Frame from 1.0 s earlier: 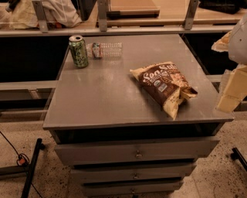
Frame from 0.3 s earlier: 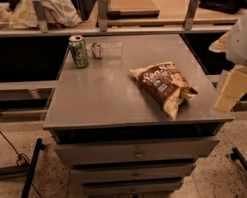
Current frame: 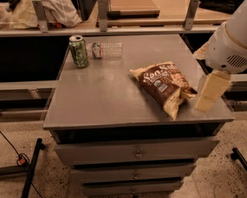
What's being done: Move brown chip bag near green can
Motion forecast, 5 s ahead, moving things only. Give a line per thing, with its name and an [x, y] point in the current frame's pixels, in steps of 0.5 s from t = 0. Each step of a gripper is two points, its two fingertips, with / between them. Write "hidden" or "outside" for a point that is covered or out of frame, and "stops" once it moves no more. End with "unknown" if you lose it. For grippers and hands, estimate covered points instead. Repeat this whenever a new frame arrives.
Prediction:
brown chip bag: [164, 86] [164, 86] [162, 85] [159, 84] [154, 80] [147, 78] [132, 78] [114, 79] [97, 85] [88, 86] [85, 85]
robot gripper: [197, 112]/[193, 56] [172, 113]/[175, 68] [157, 109]/[163, 73] [148, 104]/[156, 74] [142, 90]/[150, 72] [138, 77]/[144, 69] [128, 74]/[132, 67] [113, 76]/[118, 68] [97, 83]/[101, 74] [84, 92]/[89, 81] [80, 93]/[86, 81]

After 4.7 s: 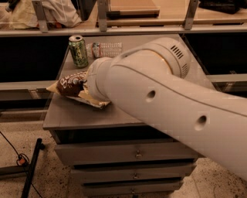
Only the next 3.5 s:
brown chip bag: [85, 87] [86, 84] [86, 82] [86, 80] [86, 81] [86, 82] [87, 85] [87, 86]
robot gripper: [80, 94]/[85, 83] [80, 92]/[86, 81] [81, 89]/[86, 78] [81, 89]/[87, 76] [80, 94]/[87, 73] [81, 104]/[87, 67] [83, 113]/[89, 57] [92, 96]/[105, 47]

